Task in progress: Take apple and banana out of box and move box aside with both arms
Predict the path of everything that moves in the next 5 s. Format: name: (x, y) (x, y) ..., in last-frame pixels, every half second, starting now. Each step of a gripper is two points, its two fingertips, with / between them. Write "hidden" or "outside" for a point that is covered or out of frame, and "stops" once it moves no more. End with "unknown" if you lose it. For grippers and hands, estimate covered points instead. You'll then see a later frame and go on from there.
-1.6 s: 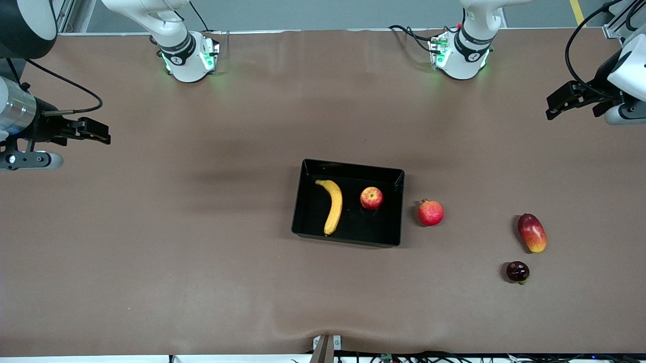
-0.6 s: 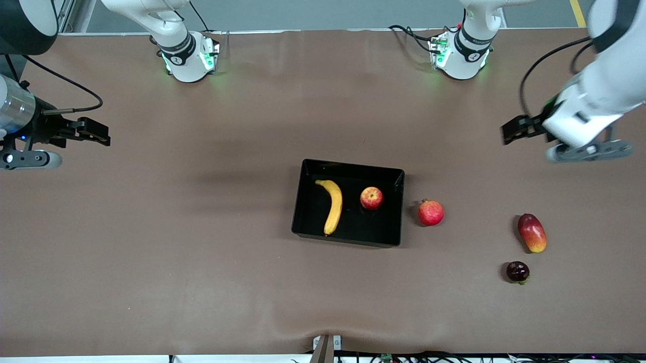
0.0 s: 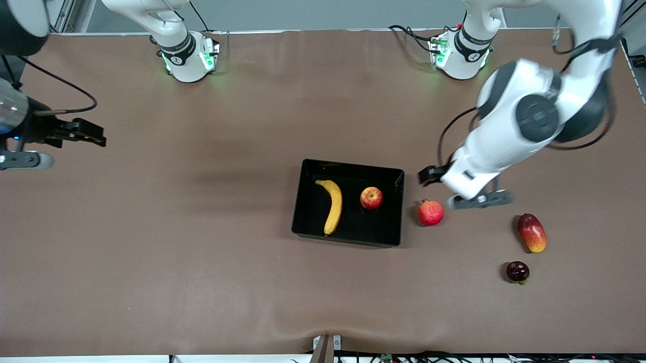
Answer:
red-yellow apple: (371, 198) hidden hidden hidden hidden (395, 212) (471, 225) (496, 232) stops
robot's left gripper: (424, 184)/(457, 181) (378, 199)/(407, 193) (357, 200)/(383, 192) (356, 201)/(381, 194) (357, 202)/(376, 196) (380, 211)/(401, 204) (462, 226)/(485, 219) (494, 235)/(513, 229) (484, 233)/(503, 227) (477, 233)/(503, 226) (419, 217)/(446, 209)
robot's right gripper: (63, 143)/(103, 142) (28, 140)/(64, 143) (29, 149)/(68, 151) (68, 181)/(107, 179) (92, 190)/(129, 190) (99, 193)/(135, 193) (156, 195)/(187, 192) (174, 203)/(203, 201) (174, 210)/(203, 209) (147, 231)/(180, 229) (136, 250)/(167, 248)

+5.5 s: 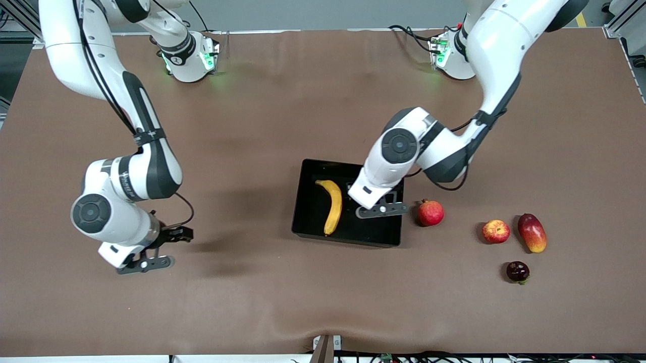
yellow banana: (332, 206) (332, 206) (332, 206) (331, 206) (327, 208) (332, 218) (363, 231) (419, 236) (459, 237) stops
robot's left gripper: (352, 197)/(381, 194) (329, 199)/(357, 197) (323, 198)/(349, 197) (321, 198)/(343, 197) (325, 202)/(336, 202) (324, 212)/(336, 211) (355, 228)/(368, 226) (418, 230)/(431, 229) (465, 230)/(478, 230) (461, 228)/(473, 229) (458, 230)/(477, 230)
robot's right gripper: (155, 242)/(186, 238) (171, 230)/(200, 225) (172, 228)/(201, 224) (174, 227)/(202, 223) (183, 225)/(211, 221) (197, 221)/(225, 218) (220, 217)/(248, 214) (247, 212)/(275, 206) (269, 206)/(297, 199) (282, 213)/(309, 205) (294, 205)/(316, 201)

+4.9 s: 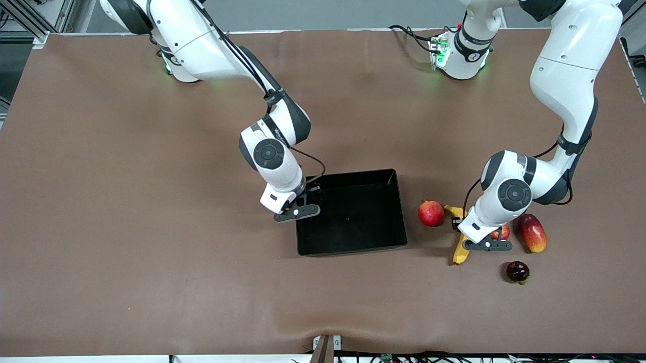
black rectangular box: (350, 213) (354, 213) (330, 231) (269, 225) (212, 222) (169, 227) (135, 231) stops
robot's left gripper: (459, 229)/(474, 230) (462, 233)/(492, 235) (479, 225)/(514, 227) (506, 192)/(547, 190) (526, 146)/(569, 141) (517, 113)/(560, 108) (520, 114)/(562, 108) (532, 116)/(574, 109) (539, 114)/(580, 109) stops
robot's right gripper: (291, 206)/(317, 200) (299, 208)/(305, 207) (274, 223)/(275, 222) (214, 215)/(215, 215) (159, 196)/(161, 196) (101, 207)/(103, 208) (90, 216)/(92, 216) (86, 217)/(93, 217) (54, 225)/(79, 226) (46, 192)/(81, 193) (28, 144)/(67, 145)

